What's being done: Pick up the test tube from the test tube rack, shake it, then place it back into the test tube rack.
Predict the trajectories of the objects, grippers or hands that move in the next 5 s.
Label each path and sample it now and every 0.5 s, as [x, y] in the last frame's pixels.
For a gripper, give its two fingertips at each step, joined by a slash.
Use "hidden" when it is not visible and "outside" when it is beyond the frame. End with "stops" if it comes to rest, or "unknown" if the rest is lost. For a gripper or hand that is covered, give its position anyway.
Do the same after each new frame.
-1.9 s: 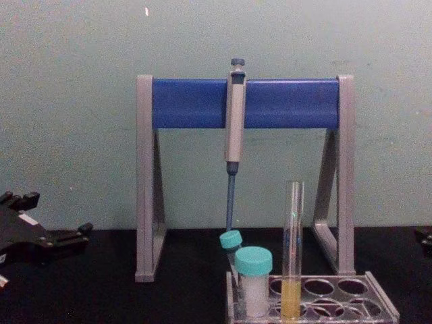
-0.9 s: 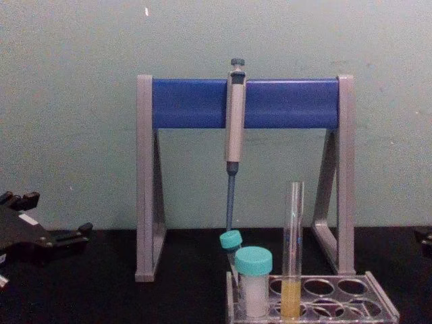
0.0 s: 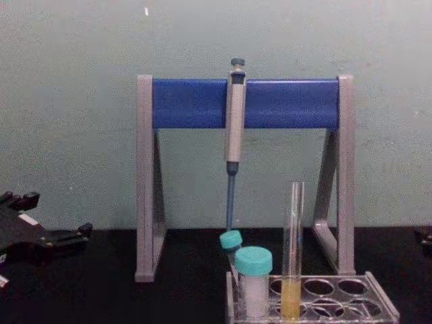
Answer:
robot's right gripper: [420, 232]/outside [420, 232]/outside [420, 232]/outside [422, 238]/outside [383, 257]/outside [327, 259]/[371, 234] [290, 238]/[332, 220] [272, 229]/[312, 214] [266, 237]/[306, 223] [266, 239]/[306, 226] [270, 237]/[301, 226]

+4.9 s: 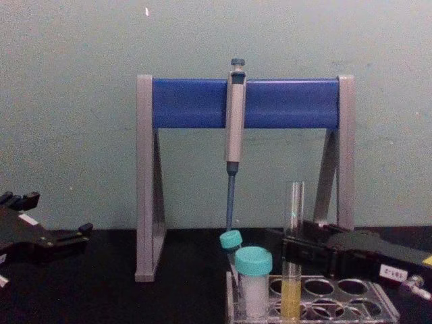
glass test tube with yellow liquid: [292, 269] [294, 269] [292, 269] [289, 269] [287, 269] [291, 243] [297, 214] [304, 178] [306, 164] [330, 163] [339, 178]
robot's right gripper: [268, 238]/[303, 226] [278, 233]/[295, 228] [283, 233]/[293, 229] [278, 233]/[288, 228] [268, 238]/[278, 232] [270, 228]/[279, 221] [277, 176]/[287, 171] [288, 146]/[298, 142] [287, 131]/[297, 127] [314, 128]/[324, 124] [321, 143]/[331, 138]

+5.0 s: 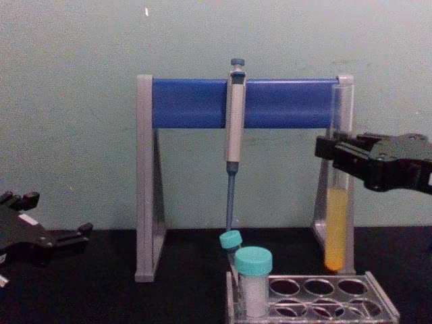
glass test tube with yellow liquid: [339, 178] [304, 163] [318, 155] [313, 164] [309, 172] [304, 181] [306, 161] [322, 157] [340, 168] [332, 182] [310, 170]
robot's right gripper: [321, 143]/[331, 138] [289, 128]/[299, 125] [304, 123]/[315, 120] [316, 125]/[327, 121] [332, 147]/[342, 142] [287, 147]/[298, 143] [293, 129]/[304, 125] [305, 125]/[316, 121] [329, 134]/[340, 129] [312, 154]/[323, 149] [287, 130]/[298, 127]

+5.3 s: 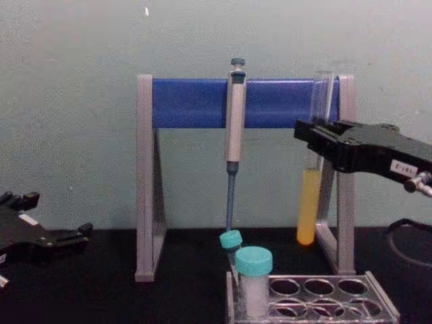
glass test tube with yellow liquid: [315, 159] [317, 158] [318, 158] [319, 157] [308, 184] [301, 204] [298, 221] [296, 238] [294, 252] [294, 262] [293, 266]
robot's right gripper: [300, 126]/[311, 122] [309, 123]/[320, 120] [309, 124]/[320, 121] [303, 124]/[314, 120] [290, 147]/[298, 142] [283, 168]/[291, 162] [282, 180]/[290, 175] [278, 201]/[287, 195] [277, 218]/[286, 212] [276, 230]/[285, 224] [275, 234]/[284, 228]

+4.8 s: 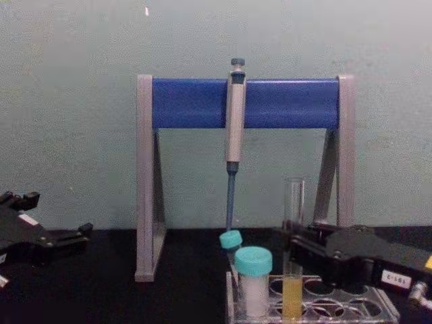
robot's right gripper: [275, 234]/[284, 228] [276, 234]/[284, 228] [276, 233]/[284, 227] [265, 238]/[290, 221] [260, 243]/[296, 219] [271, 208]/[309, 182] [355, 127]/[411, 105] [398, 213]/outside [397, 273]/outside [394, 283]/outside [394, 282]/outside

